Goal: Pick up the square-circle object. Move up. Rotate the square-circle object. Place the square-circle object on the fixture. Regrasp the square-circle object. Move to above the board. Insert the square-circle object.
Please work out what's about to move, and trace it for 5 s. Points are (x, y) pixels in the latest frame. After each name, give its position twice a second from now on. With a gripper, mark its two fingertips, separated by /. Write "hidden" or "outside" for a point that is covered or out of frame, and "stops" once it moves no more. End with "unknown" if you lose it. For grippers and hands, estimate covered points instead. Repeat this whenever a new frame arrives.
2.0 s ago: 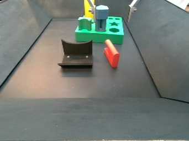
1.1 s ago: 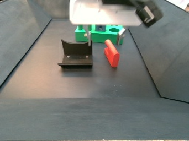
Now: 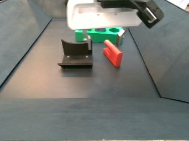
red square-circle peg: (113, 54) (113, 54) (113, 54) (113, 54) (114, 53) (113, 52) (113, 50) (115, 47) (117, 41) (119, 36) (121, 33)
gripper: (92, 48)/(116, 46) (108, 46)/(130, 44) (104, 53)/(124, 52) (104, 60)/(124, 57) (111, 59)/(120, 57) (110, 58)/(119, 56) (110, 56)/(119, 54) (109, 56)/(118, 54) (111, 46)/(121, 45) (116, 40)/(126, 38) (116, 38)/(127, 38)

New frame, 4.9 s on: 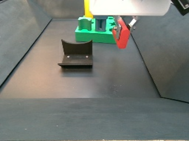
red square-circle peg: (121, 33) (123, 32) (126, 33) (128, 34) (130, 35) (133, 37) (133, 39) (133, 40) (131, 41) (128, 45) (126, 51)
gripper: (116, 38)/(127, 38) (116, 37)/(128, 39) (116, 36)/(127, 40) (117, 36)/(126, 40) (119, 35)/(124, 41) (121, 35)/(122, 41) (123, 35)/(120, 40) (124, 36)/(118, 40) (126, 37)/(117, 39) (127, 38)/(116, 38) (127, 39)/(116, 39)

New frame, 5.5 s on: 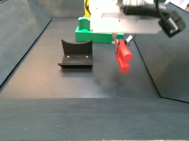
red square-circle peg: (123, 56) (122, 64) (121, 67) stops
gripper: (125, 52)/(114, 52) (123, 60)/(113, 60) (122, 62)/(113, 62) (128, 62)/(106, 62) (130, 52)/(107, 52) (134, 40)/(108, 40) (132, 39)/(111, 42) (129, 37)/(113, 45) (125, 36)/(117, 46) (121, 36)/(122, 47) (117, 35)/(127, 47)

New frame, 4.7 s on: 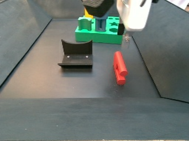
red square-circle peg: (120, 68) (120, 68) (120, 68) (120, 68) (120, 68) (120, 68) (120, 68) (120, 68) (120, 68) (122, 60) (123, 51)
gripper: (119, 35)/(124, 47) (116, 36)/(128, 47) (112, 36)/(132, 46) (110, 38)/(134, 44) (109, 39)/(134, 42) (109, 41)/(134, 42) (108, 53)/(132, 53) (107, 61)/(129, 62) (107, 67)/(127, 67) (112, 63)/(122, 63) (113, 54)/(124, 55)

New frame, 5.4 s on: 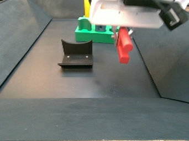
red square-circle peg: (124, 45) (128, 27) (127, 15) (111, 11) (99, 10) (88, 10) (79, 14) (75, 16) (75, 20) (76, 37) (76, 48)
gripper: (114, 45)/(125, 45) (117, 31)/(129, 31) (115, 21)/(127, 21) (101, 17)/(113, 18) (91, 16)/(103, 16) (82, 15)/(93, 16) (74, 14)/(86, 15) (70, 13)/(81, 14) (71, 15)/(82, 15) (72, 33)/(82, 32) (71, 42)/(80, 41)

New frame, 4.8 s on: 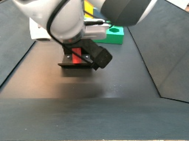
gripper: (71, 42)/(81, 41) (71, 42)/(80, 41) (64, 37)/(86, 36) (60, 21)/(85, 20) (60, 5)/(85, 4) (62, 4)/(86, 3) (62, 6)/(86, 3) (62, 7)/(87, 4) (62, 5)/(88, 4) (61, 4)/(88, 3) (63, 11)/(89, 9)

